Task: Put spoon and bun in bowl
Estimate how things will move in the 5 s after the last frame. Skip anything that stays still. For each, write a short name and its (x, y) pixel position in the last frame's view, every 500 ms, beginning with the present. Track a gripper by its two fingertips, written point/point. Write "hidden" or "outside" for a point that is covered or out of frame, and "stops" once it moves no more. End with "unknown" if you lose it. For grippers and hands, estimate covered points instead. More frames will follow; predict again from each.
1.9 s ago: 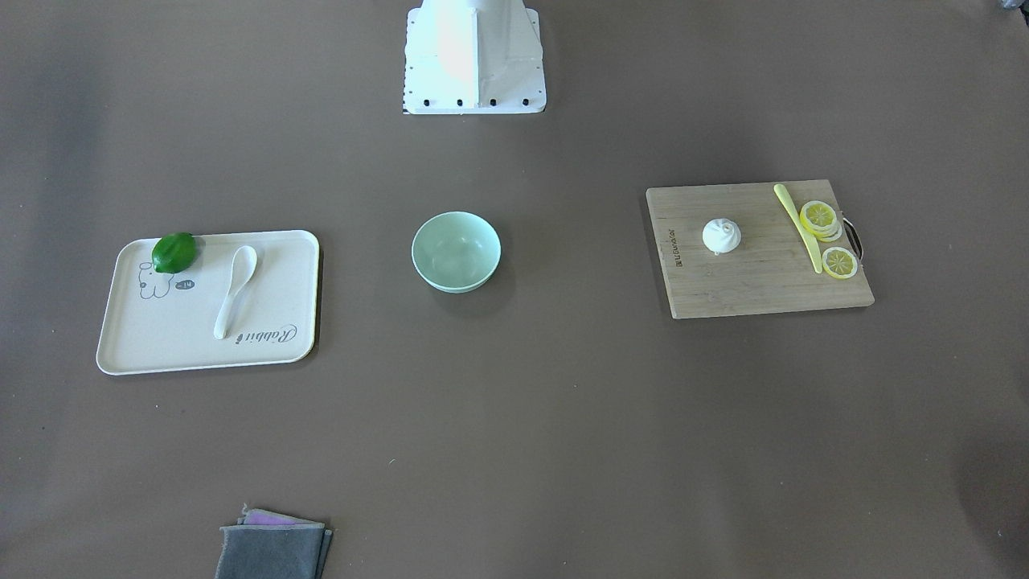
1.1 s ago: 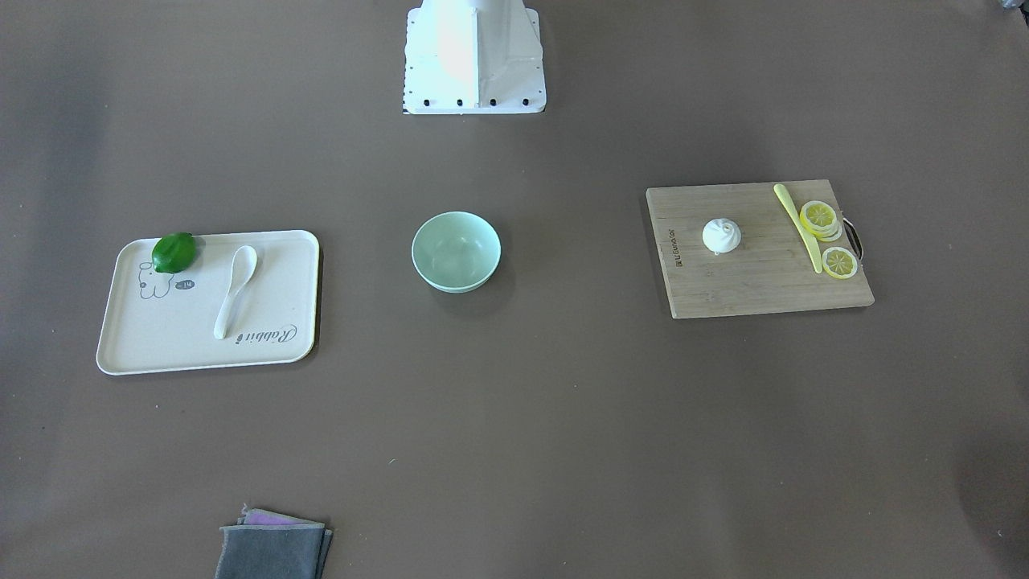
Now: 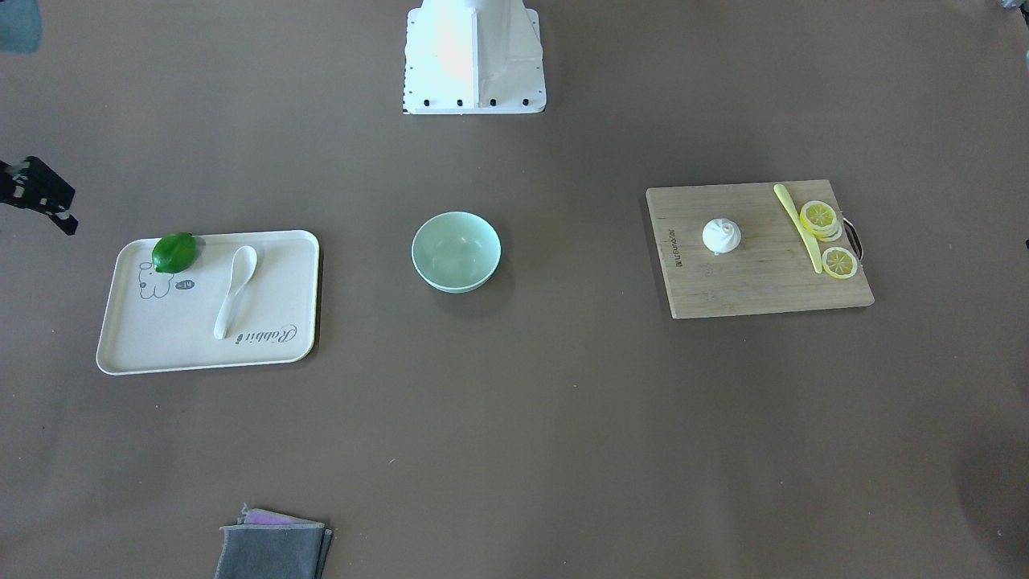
white spoon: (236, 289) (236, 289) (236, 289) (236, 289) (246, 288) (293, 282) (339, 276) (400, 259) (441, 256) (442, 265) (442, 265)
robot's left gripper: outside outside/(1018, 250) outside/(1017, 246) outside/(1017, 245) outside/(1017, 246) outside/(1017, 246) outside/(1016, 246) outside/(1014, 246) outside/(1013, 246) outside/(1005, 245) (983, 253)/(917, 225)
robot's right gripper: (68, 229)/outside (192, 275)/(128, 274) (231, 308)/(176, 306) (242, 311)/(203, 306) (243, 309)/(217, 305) (251, 310)/(242, 308) (323, 304)/(313, 301) (416, 269)/(408, 264) (437, 271)/(420, 262) (422, 284)/(370, 263) (282, 276)/(215, 270)

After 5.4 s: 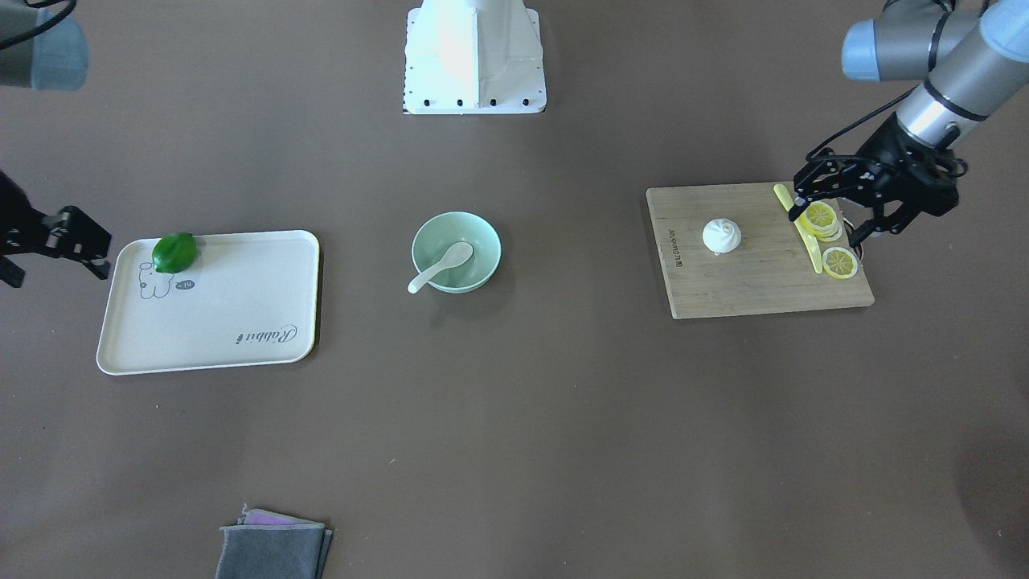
white bun: (722, 236) (722, 236) (719, 238) (685, 240) (592, 241) (498, 242) (457, 243) stops
robot's left gripper: (854, 242)/(797, 217) (770, 239)/(718, 217) (749, 241)/(706, 224) (716, 242)/(699, 235) (620, 253)/(613, 249) (491, 231)/(479, 223) (491, 241)/(443, 214) (565, 272)/(513, 249) (824, 306)/(766, 280) outside outside
robot's right gripper: (107, 272)/(28, 280) outside outside outside outside outside outside outside outside outside outside

